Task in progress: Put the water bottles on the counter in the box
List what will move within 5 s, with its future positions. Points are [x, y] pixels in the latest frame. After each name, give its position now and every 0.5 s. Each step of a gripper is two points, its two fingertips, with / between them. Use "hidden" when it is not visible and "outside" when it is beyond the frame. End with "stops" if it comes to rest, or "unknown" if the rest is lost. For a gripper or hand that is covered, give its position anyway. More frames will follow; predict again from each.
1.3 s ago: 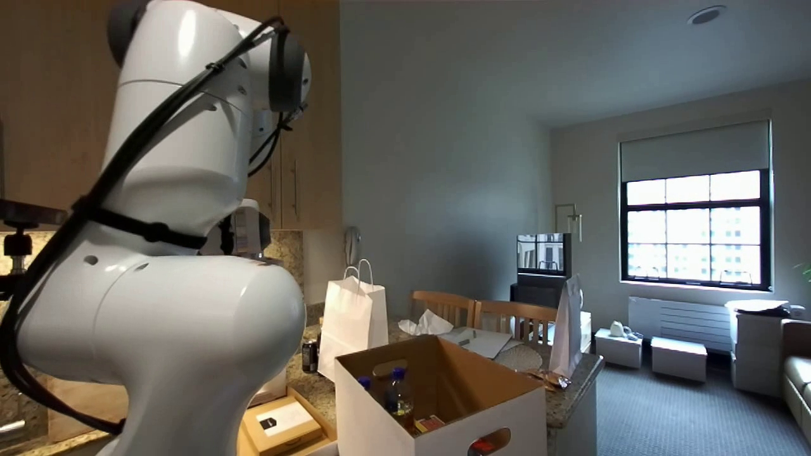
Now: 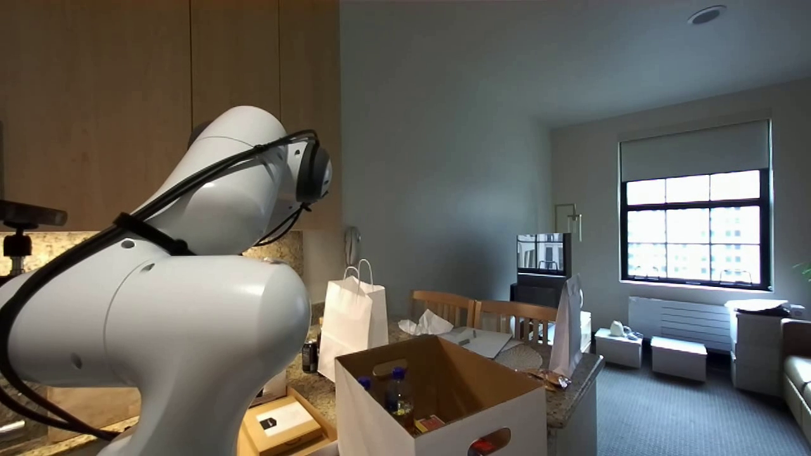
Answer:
clear water bottle with blue label: hidden hidden hidden hidden hidden hidden [345, 287] [413, 291] [450, 350] [441, 394] hidden
gripper: [257, 397]/[234, 393] [237, 401]/[215, 395] [225, 411]/[209, 407] [221, 414]/[213, 412] [223, 382]/[215, 381] [265, 302]/[261, 300] [337, 254]/[335, 251] [408, 252]/[409, 248] [435, 323]/[442, 317] [429, 367]/[438, 360] [414, 407]/[423, 402]

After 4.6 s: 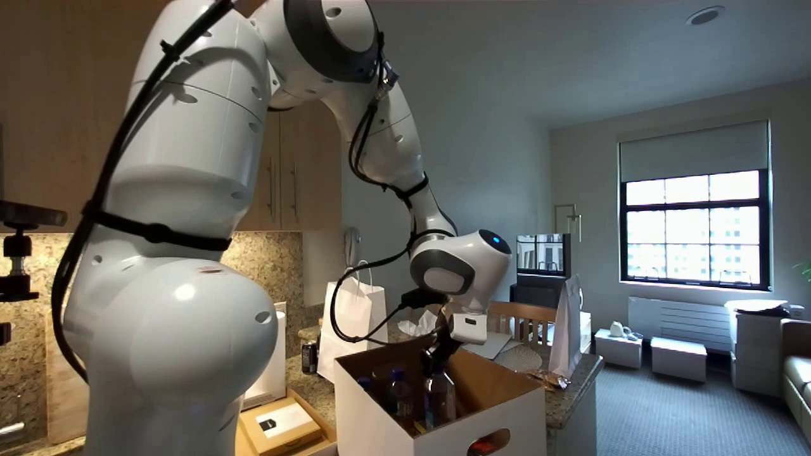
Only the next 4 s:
gripper: [427, 375]/[435, 369] [410, 412]/[419, 407] [394, 422]/[403, 419] [388, 423]/[407, 417] [398, 397]/[422, 385] [390, 344]/[410, 327] [362, 299]/[373, 289] [349, 251]/[350, 255] [388, 238]/[370, 248]

